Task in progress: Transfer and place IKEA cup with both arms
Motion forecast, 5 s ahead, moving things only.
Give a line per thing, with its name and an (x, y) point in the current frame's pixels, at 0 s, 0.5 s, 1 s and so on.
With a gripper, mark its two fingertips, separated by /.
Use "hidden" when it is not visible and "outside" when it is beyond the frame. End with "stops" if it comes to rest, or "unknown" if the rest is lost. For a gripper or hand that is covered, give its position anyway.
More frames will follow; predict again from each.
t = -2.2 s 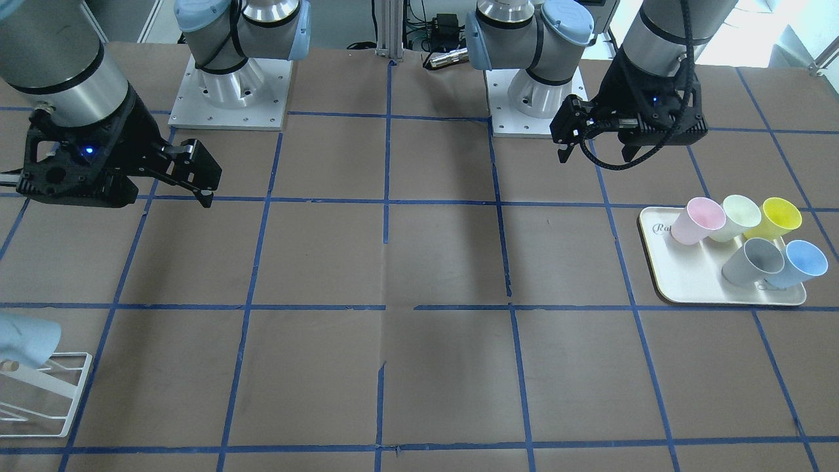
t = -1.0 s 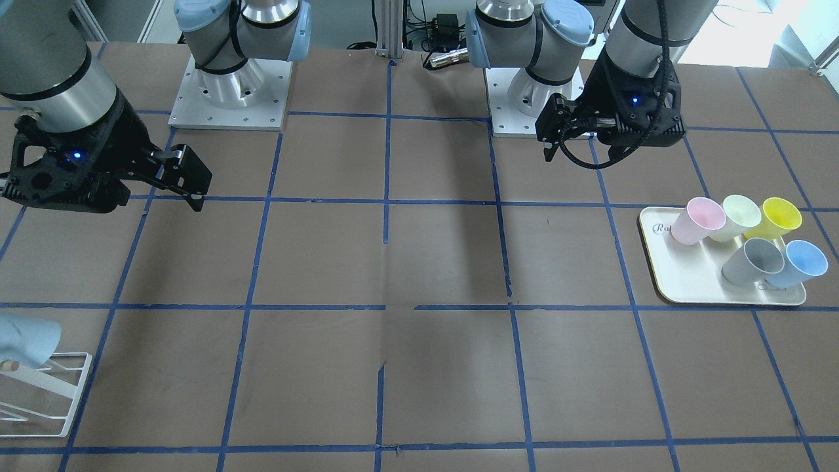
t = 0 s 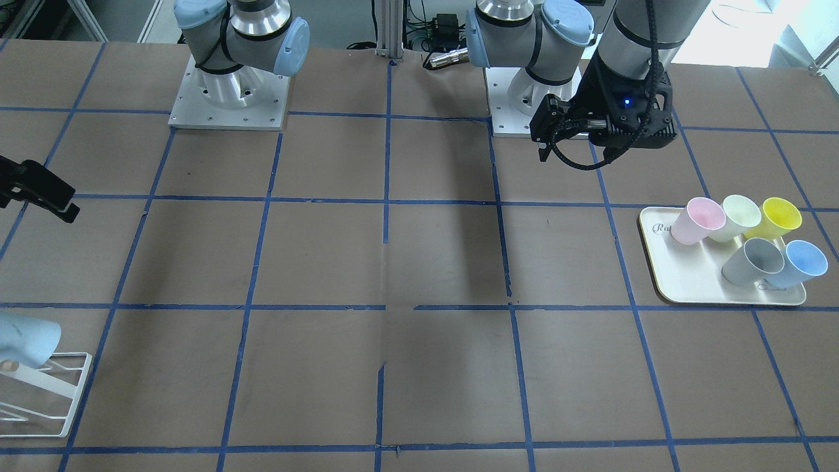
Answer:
robot's right gripper: (74, 215)/(13, 201) (12, 228)/outside outside outside (7, 315)/outside (18, 319)/outside (17, 327)/outside (16, 329)/outside (15, 330)/outside (13, 330)/outside (1, 317)/outside

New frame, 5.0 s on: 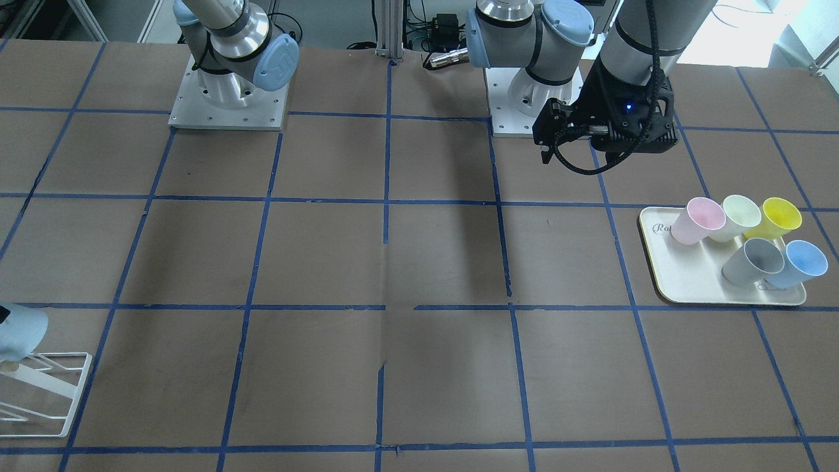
light blue cup: (14, 332) (68, 302) (121, 273) (216, 248) (319, 212) (371, 152) (390, 129) (396, 121) (392, 119) (387, 117) (411, 129)
robot's left gripper: (605, 161)/(547, 159) (594, 161)/(538, 157) (543, 163)/(497, 146) (498, 160)/(473, 132) (467, 157)/(468, 123) (465, 165)/(476, 129) (455, 160)/(466, 125) (427, 138)/(435, 101) (403, 121)/(410, 84) (386, 108)/(392, 74) (391, 108)/(397, 81)
robot's right gripper: (1, 317)/outside outside (62, 241)/(20, 246) (235, 223)/(198, 249) (325, 181)/(303, 223) (366, 118)/(352, 165) (379, 95)/(369, 145) (382, 90)/(374, 140) (383, 91)/(374, 141) (379, 79)/(368, 147) (371, 80)/(359, 153)

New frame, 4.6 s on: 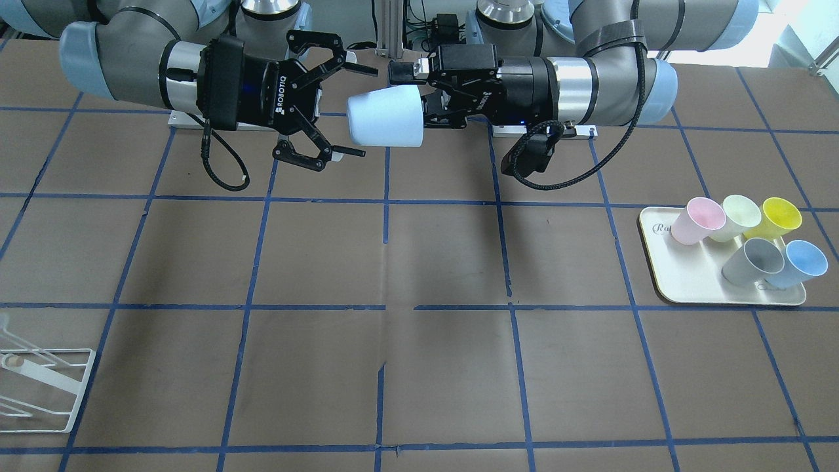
light blue cup: (387, 117) (416, 132) (445, 147) (480, 161) (529, 188) (607, 191) (648, 210) (689, 229) (720, 246) (715, 255) (711, 261)
robot's left gripper: (385, 106)/(390, 74) (395, 110)/(402, 85) (445, 141)/(450, 131) (484, 156)/(485, 155) (524, 192)/(524, 192) (589, 189)/(588, 189) (664, 185)/(662, 185) (701, 214)/(700, 214) (708, 238)/(707, 239) (703, 253)/(702, 253) (700, 264)/(698, 264)
robot's right gripper: (378, 77)/(366, 149) (369, 82)/(356, 155) (344, 121)/(324, 185) (307, 164)/(268, 210) (208, 175)/(147, 201) (190, 191)/(122, 200) (208, 185)/(142, 183) stops

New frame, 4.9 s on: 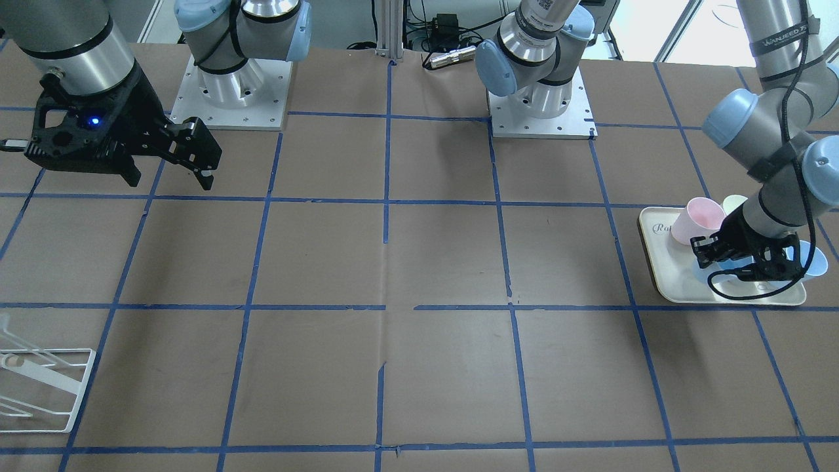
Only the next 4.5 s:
robot's left gripper: (702, 263)/(701, 263) (698, 262)/(695, 262) (717, 253)/(686, 253) (741, 232)/(692, 233) (697, 203)/(642, 205) (616, 159)/(556, 154) (600, 132)/(541, 127) stops
robot's right gripper: (206, 185)/(140, 181) (207, 184)/(141, 181) (207, 184)/(141, 181) (207, 183)/(141, 180) (208, 183)/(141, 180) (206, 183)/(140, 180) (205, 183)/(138, 180) (204, 183)/(137, 180) (208, 177)/(140, 174) (227, 158)/(159, 156)

